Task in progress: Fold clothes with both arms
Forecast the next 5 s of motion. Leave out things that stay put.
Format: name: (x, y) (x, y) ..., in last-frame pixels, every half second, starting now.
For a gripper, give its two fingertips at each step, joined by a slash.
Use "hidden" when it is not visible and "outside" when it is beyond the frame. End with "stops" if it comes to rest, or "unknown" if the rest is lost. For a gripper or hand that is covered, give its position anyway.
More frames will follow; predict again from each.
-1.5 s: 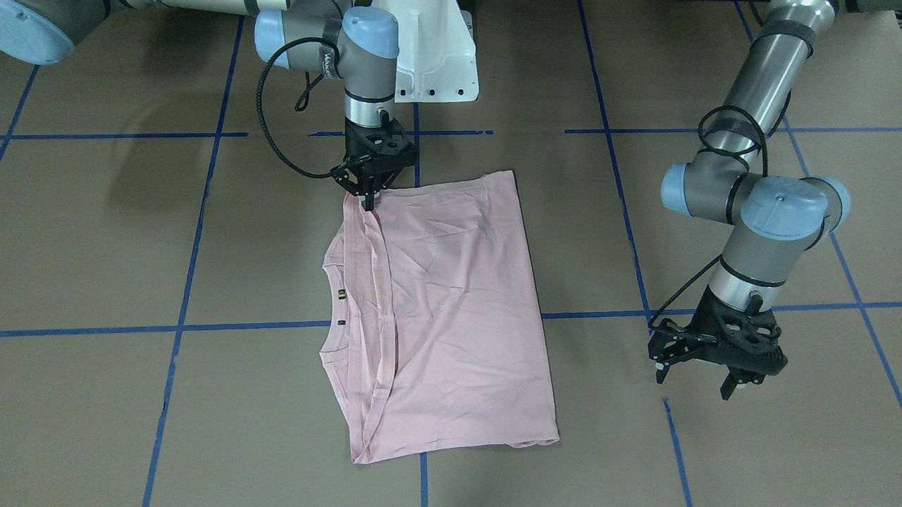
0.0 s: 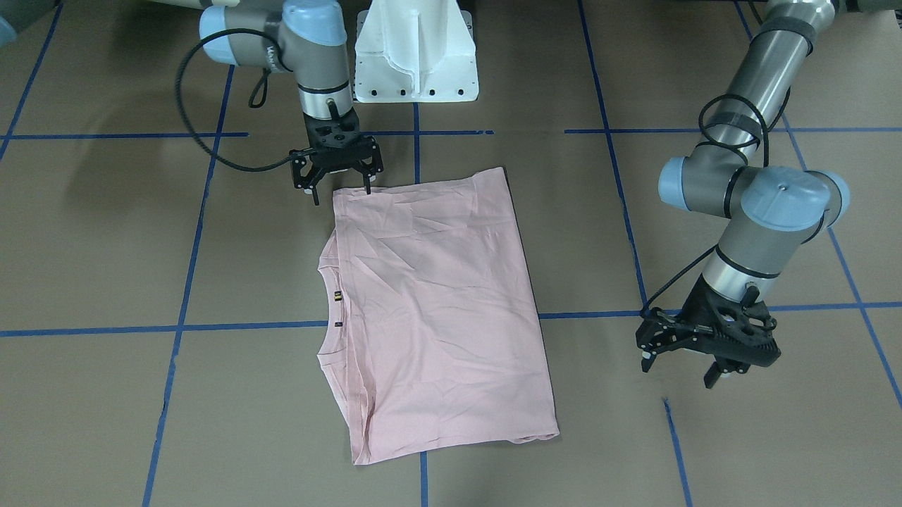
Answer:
robot's left gripper: (703, 383)/(645, 368) (614, 280)/(567, 265) (543, 184)/(511, 180) (509, 169)/(492, 171) (505, 171)/(489, 174) (501, 174)/(486, 177) (493, 178)/(486, 180) (490, 178)/(489, 178) (488, 176)/(487, 176) stops
robot's right gripper: (365, 194)/(321, 204) (353, 194)/(306, 206) (339, 203)/(293, 212) (337, 205)/(290, 214) (336, 206)/(290, 215) (336, 206)/(289, 215) (336, 206)/(289, 215) (340, 206)/(294, 212) (371, 199)/(335, 192) (379, 202)/(353, 192) (376, 210)/(352, 199)

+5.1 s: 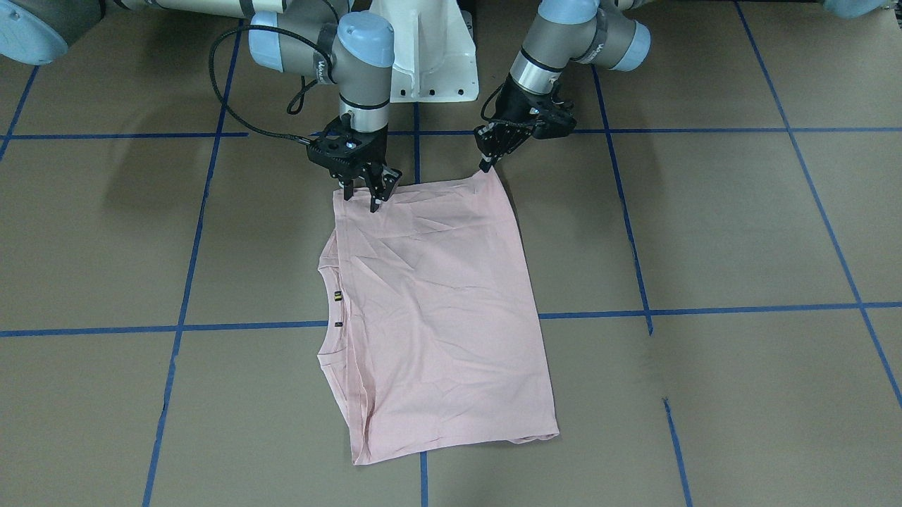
pink T-shirt: (435, 323) (435, 323) (435, 323) (435, 323) (435, 320) (435, 317) (432, 306) (424, 261) (415, 217) (417, 246) (418, 258)
robot's left gripper: (484, 172)/(483, 172) (483, 171)/(483, 171) (483, 171)/(483, 171) (483, 171)/(482, 171) (483, 171)/(482, 171) (482, 171)/(482, 171) (478, 155)/(477, 155) (478, 78)/(478, 78) (486, 93)/(485, 93) (493, 185)/(492, 185) (503, 258)/(502, 258)
robot's right gripper: (374, 210)/(350, 199) (371, 211)/(347, 200) (373, 215)/(351, 204) (372, 216)/(351, 206) (366, 213)/(359, 209) (369, 210)/(367, 209) (368, 194)/(366, 194) (347, 122)/(344, 121) (348, 135)/(346, 134) (356, 215)/(354, 214) (367, 274)/(365, 273)

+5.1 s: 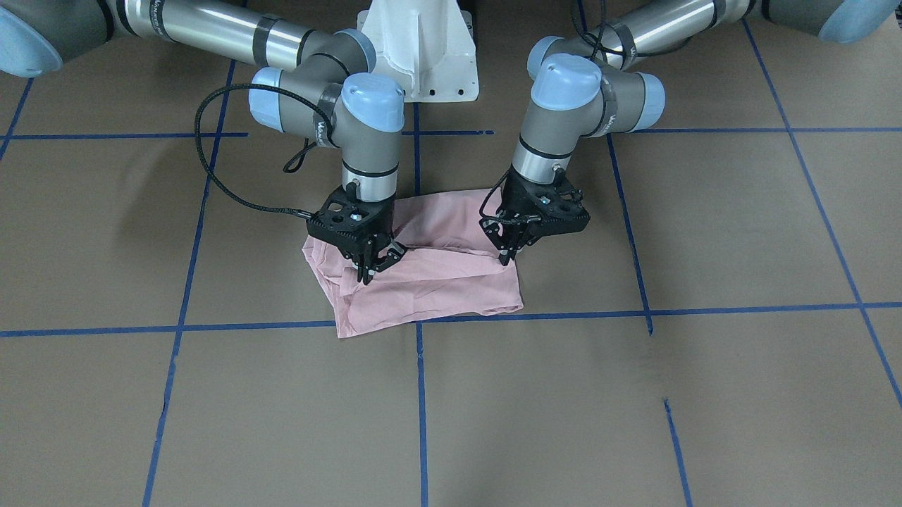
robot's left gripper: (505, 264)/(504, 264) (529, 266)/(505, 266) (560, 260)/(510, 255) (559, 258)/(509, 253) (558, 256)/(508, 250) (554, 258)/(505, 253) (515, 270)/(469, 272) (474, 275)/(446, 280) (464, 282)/(457, 284) (481, 297)/(481, 297) (497, 303)/(493, 304)
robot's right gripper: (367, 281)/(364, 281) (382, 287)/(355, 280) (415, 255)/(364, 250) (407, 257)/(358, 255) (345, 341)/(291, 336) (316, 375)/(256, 373) (319, 370)/(259, 370) (313, 369)/(253, 369) stops

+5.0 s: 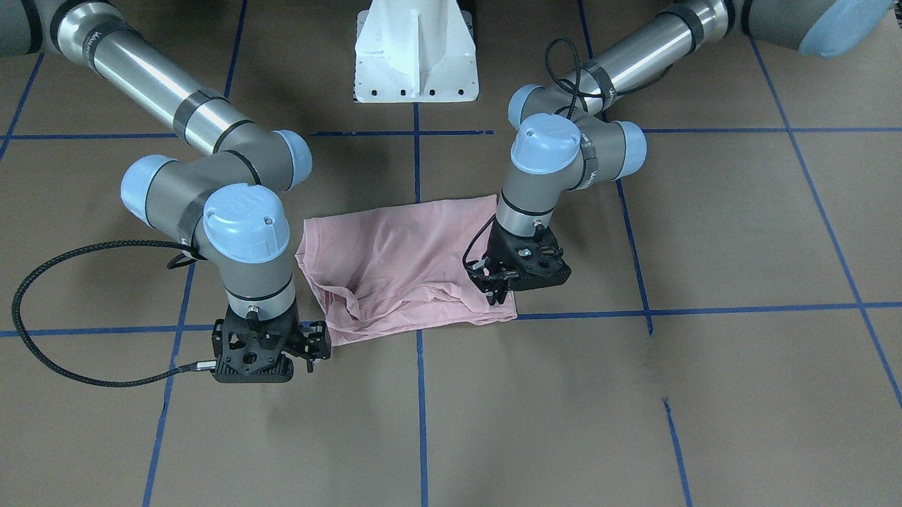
robot's left gripper: (496, 303)/(493, 303) (584, 297)/(546, 292) (757, 254)/(695, 237) outside/(865, 194) outside outside outside stops
robot's right gripper: (309, 367)/(249, 367) (229, 357)/(164, 366) (24, 345)/outside outside outside outside outside stops

